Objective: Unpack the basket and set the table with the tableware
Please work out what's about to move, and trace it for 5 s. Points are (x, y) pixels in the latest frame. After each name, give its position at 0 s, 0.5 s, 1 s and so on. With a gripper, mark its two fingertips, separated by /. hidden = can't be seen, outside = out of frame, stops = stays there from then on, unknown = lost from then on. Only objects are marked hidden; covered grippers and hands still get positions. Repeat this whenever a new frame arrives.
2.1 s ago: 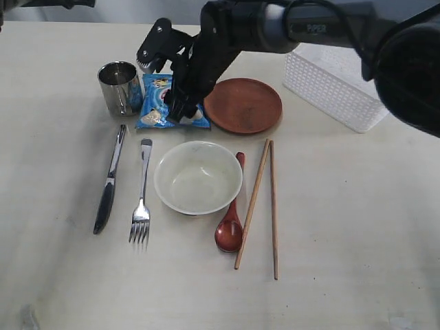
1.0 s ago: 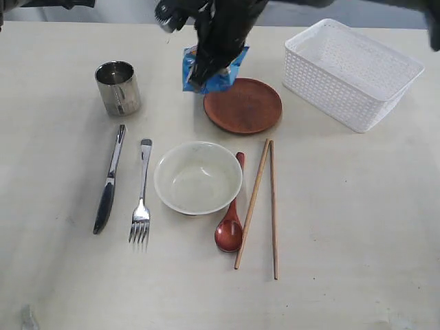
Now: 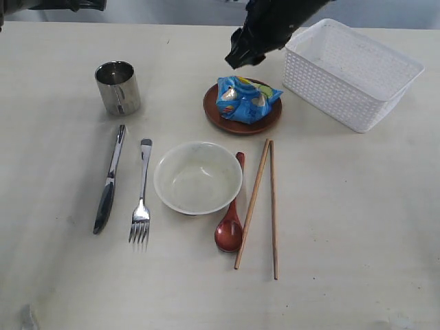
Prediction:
light wooden chopstick: (252, 204) (252, 204) (252, 204) (252, 204) (252, 204) (252, 204) (252, 204) (252, 204) (254, 204) (258, 206) (267, 194)
robot's right gripper: (233, 61)/(252, 43) (244, 82)/(244, 82) (240, 109)/(240, 109) (243, 64)/(243, 64) (240, 97)/(240, 97) (244, 34)/(244, 34) (310, 91)/(310, 91) (254, 156)/(281, 152) (246, 168)/(270, 172) (256, 169)/(259, 170) (255, 132)/(259, 132)

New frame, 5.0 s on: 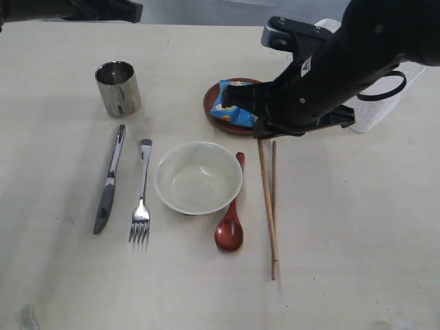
light wooden chopstick: (267, 194) (209, 177) (187, 197) (188, 193) (187, 190) stops
darker wooden chopstick: (274, 210) (274, 210) (274, 210) (274, 210) (274, 210) (274, 210) (274, 210) (283, 214) (272, 196) (208, 185) (208, 182)
robot's right gripper: (255, 132)/(259, 132) (209, 125)/(212, 126) (191, 151)/(194, 152) (191, 148)/(194, 149) (185, 144)/(199, 148) (217, 120)/(249, 123) (271, 157)/(301, 159) (280, 170)/(283, 170) (256, 131)/(259, 132) (215, 136)/(222, 138) (200, 136)/(234, 144)

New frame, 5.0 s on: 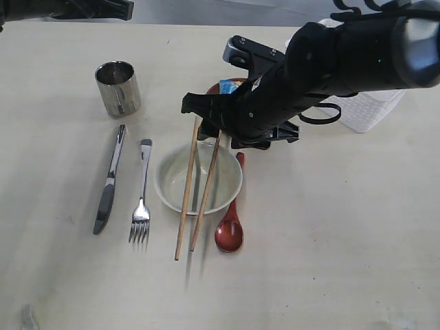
light wooden chopstick: (187, 188) (170, 195) (169, 195) (169, 195) (169, 195) (180, 192) (182, 192) (184, 191) (186, 190) (186, 190) hidden
darker wooden chopstick: (208, 182) (197, 185) (197, 186) (197, 186) (194, 184) (193, 182) (192, 182) (191, 182) (190, 182) (190, 182) hidden
white bowl: (198, 178) (185, 182) stops
robot's right gripper: (200, 136)/(234, 144) (176, 142)/(212, 147) (176, 159)/(212, 160) (165, 168)/(207, 165) (157, 171)/(197, 168) (170, 178)/(193, 177) (177, 176)/(186, 176) (162, 174)/(199, 175) (197, 137)/(234, 125) (214, 235)/(215, 234) (215, 252)/(215, 252)

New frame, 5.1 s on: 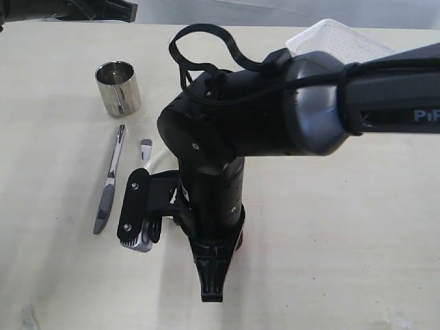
robot's right gripper: (215, 253)/(215, 253) (202, 257)/(202, 256) (188, 260)/(188, 260) (184, 276)/(184, 276) (165, 290)/(165, 289) (166, 278)/(166, 278) (165, 268)/(165, 268) (148, 276)/(149, 275) (235, 134)/(235, 134) (241, 178)/(270, 181) (236, 179)/(263, 182)

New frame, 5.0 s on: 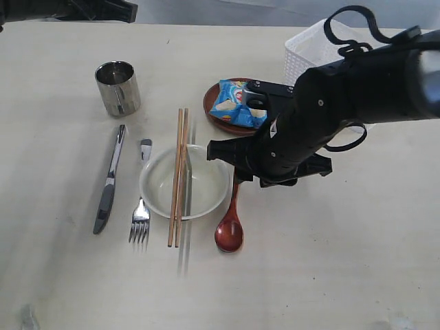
red-brown wooden spoon: (232, 210) (232, 210) (232, 210) (232, 210) (232, 209) (233, 209) (247, 207) (257, 204) stops
robot's right gripper: (236, 179)/(263, 182) (231, 169)/(257, 172) (232, 173)/(254, 175) (240, 172)/(240, 172) (240, 172)/(240, 172) (230, 173)/(253, 175) (237, 175)/(248, 176) (242, 172)/(263, 175) (235, 130)/(274, 135) (291, 45)/(293, 45) outside

